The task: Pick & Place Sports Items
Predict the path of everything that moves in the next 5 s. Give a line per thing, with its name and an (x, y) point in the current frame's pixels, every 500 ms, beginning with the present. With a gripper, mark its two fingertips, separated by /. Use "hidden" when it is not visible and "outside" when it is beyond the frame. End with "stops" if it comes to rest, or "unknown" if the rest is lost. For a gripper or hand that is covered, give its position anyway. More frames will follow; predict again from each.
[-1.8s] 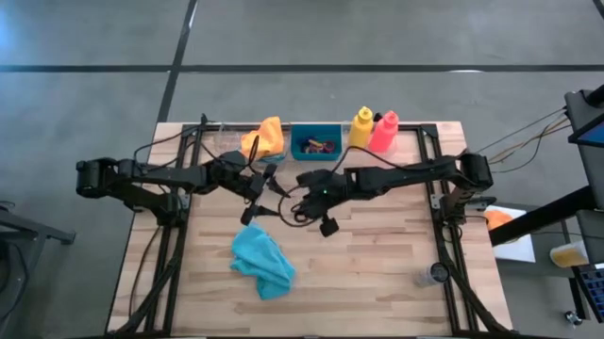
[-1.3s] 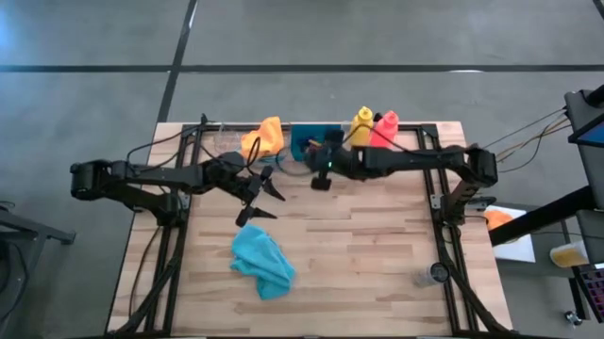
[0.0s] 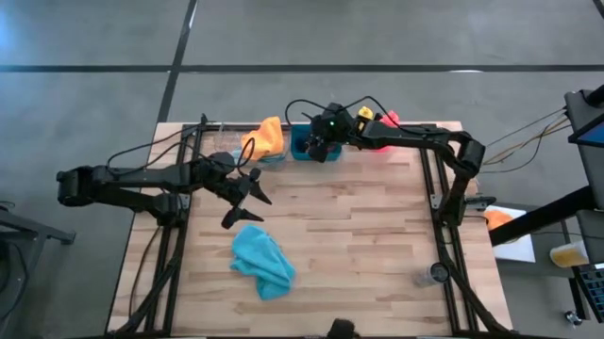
blue cloth: (263, 263) (263, 263) (263, 263) (263, 263) (263, 263) (263, 263) (264, 262) (267, 259) (277, 251) (283, 241) (289, 232)
robot's left gripper: (271, 205)/(263, 221) (266, 203)/(260, 219) (266, 206)/(260, 223) (259, 225)/(252, 241) (258, 230)/(249, 246) (258, 230)/(249, 246) (258, 230)/(249, 246) (258, 230)/(249, 246) (258, 230)/(249, 246) (258, 230)/(249, 246) (263, 228)/(253, 244)
robot's right gripper: (306, 140)/(311, 126) (303, 226)/(298, 210) (290, 273)/(290, 255) (281, 286)/(283, 269) (281, 282)/(282, 274) (283, 281)/(285, 274) (286, 277)/(287, 271) (290, 262)/(290, 262) (295, 223)/(295, 223) (297, 208)/(297, 208) (300, 214)/(300, 214)

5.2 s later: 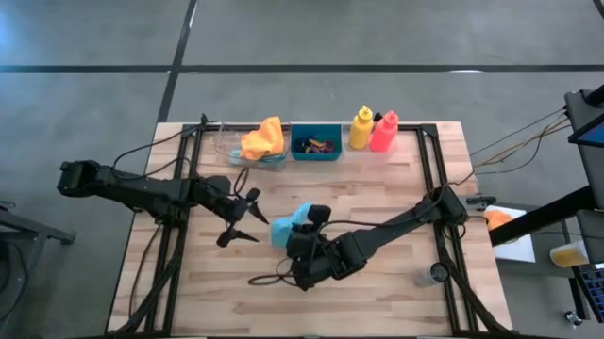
blue cloth: (292, 229) (284, 228) (277, 228) (284, 218) (279, 221) (277, 206) (276, 202) (276, 200) (275, 203) (273, 203) (271, 209)
robot's left gripper: (268, 226)/(258, 243) (265, 236)/(251, 252) (264, 236)/(252, 252) (270, 220)/(262, 238) (264, 211)/(257, 231) (259, 206)/(258, 225) (255, 199)/(257, 217) (253, 191)/(257, 209) (257, 196)/(261, 213) (254, 186)/(260, 203) (254, 187)/(260, 204)
robot's right gripper: (294, 224)/(294, 224) (284, 231)/(284, 231) (284, 216)/(284, 216) (289, 209)/(289, 209) (288, 206)/(288, 206) (281, 191)/(281, 191) (278, 182)/(278, 182) (274, 183)/(274, 183) (273, 184)/(273, 184) (275, 185)/(275, 185) (277, 190)/(277, 190)

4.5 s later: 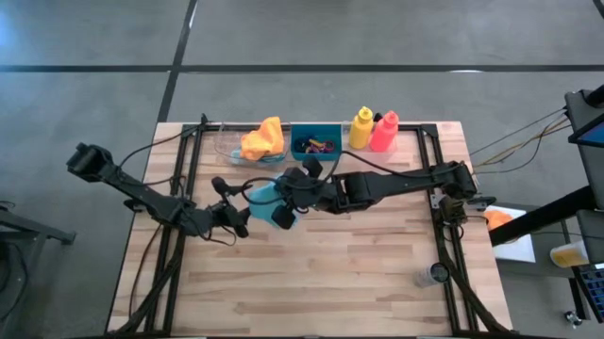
blue cloth: (273, 203) (271, 209) (267, 214) (267, 213) (266, 210) (261, 213) stops
robot's left gripper: (254, 186)/(260, 203) (254, 187)/(260, 204) (255, 194)/(259, 212) (255, 195)/(259, 211) (255, 196)/(255, 197) (247, 192)/(247, 193) stops
robot's right gripper: (275, 185)/(275, 185) (277, 190)/(277, 190) (277, 195)/(277, 195) (277, 195)/(277, 195) (279, 197)/(279, 197) (280, 211)/(281, 209) (286, 229)/(291, 214) (288, 227)/(294, 214) (278, 224)/(284, 211) (271, 220)/(278, 207) (277, 214)/(277, 214)

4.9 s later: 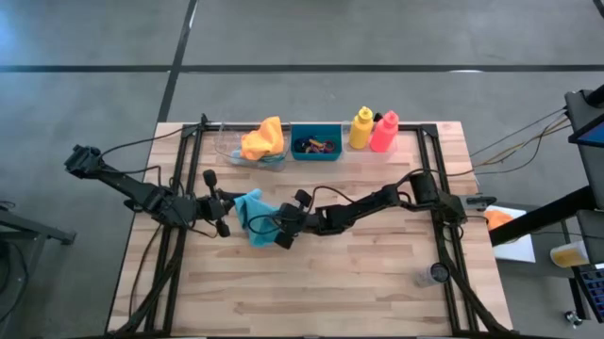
blue cloth: (259, 218) (261, 212) (264, 201) (270, 196) (276, 217) (277, 227) (276, 232) (277, 241) (280, 247) stops
robot's left gripper: (247, 195)/(247, 195) (246, 195)/(246, 195) (241, 184)/(241, 184) (246, 182)/(246, 182) (254, 208)/(254, 208) (254, 217)/(254, 224) (254, 226)/(248, 244) (250, 235)/(240, 256) stops
robot's right gripper: (276, 215)/(276, 214) (286, 208)/(286, 208) (294, 189)/(294, 189) (302, 179)/(302, 179) (306, 210)/(306, 210) (307, 212)/(307, 212) (307, 217)/(307, 217) (306, 223)/(306, 223) (306, 241)/(306, 241) (312, 269)/(312, 269) (310, 268)/(310, 268)

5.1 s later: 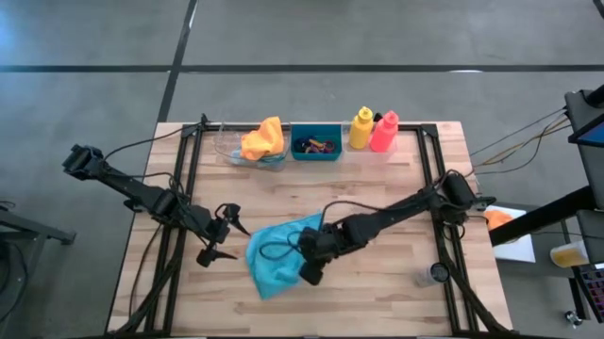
robot's left gripper: (249, 236)/(237, 259) (247, 237)/(235, 260) (247, 237)/(234, 260) (247, 237)/(235, 260) (246, 241)/(232, 263) (247, 242)/(233, 263) (247, 242)/(233, 264) (253, 235)/(241, 260) (255, 251)/(247, 277) (263, 284)/(256, 310) (277, 269)/(278, 296)
robot's right gripper: (308, 263)/(308, 263) (304, 243)/(304, 243) (314, 227)/(314, 227) (316, 229)/(316, 229) (315, 231)/(317, 229) (308, 232)/(316, 224) (323, 237)/(331, 229) (324, 249)/(331, 239) (320, 243)/(327, 231) (319, 253)/(327, 241) (321, 264)/(328, 251)

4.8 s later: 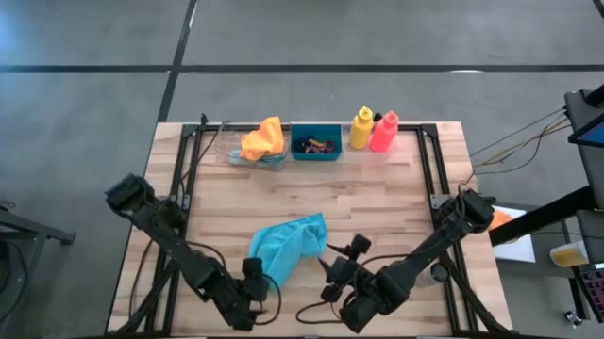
robot's left gripper: (270, 286)/(266, 313) (282, 276)/(283, 302) (281, 281)/(280, 307) (274, 275)/(273, 299) (278, 273)/(277, 296) (276, 276)/(276, 290) (278, 286)/(278, 287) (276, 273)/(276, 275) (273, 269)/(273, 270) stops
robot's right gripper: (319, 258)/(327, 246) (324, 271)/(331, 258) (328, 277)/(334, 264) (330, 279)/(336, 266) (332, 277)/(337, 264) (332, 276)/(336, 263) (334, 279)/(337, 266) (334, 279)/(337, 266) (332, 276)/(335, 262) (318, 268)/(320, 255) (317, 261)/(317, 260)

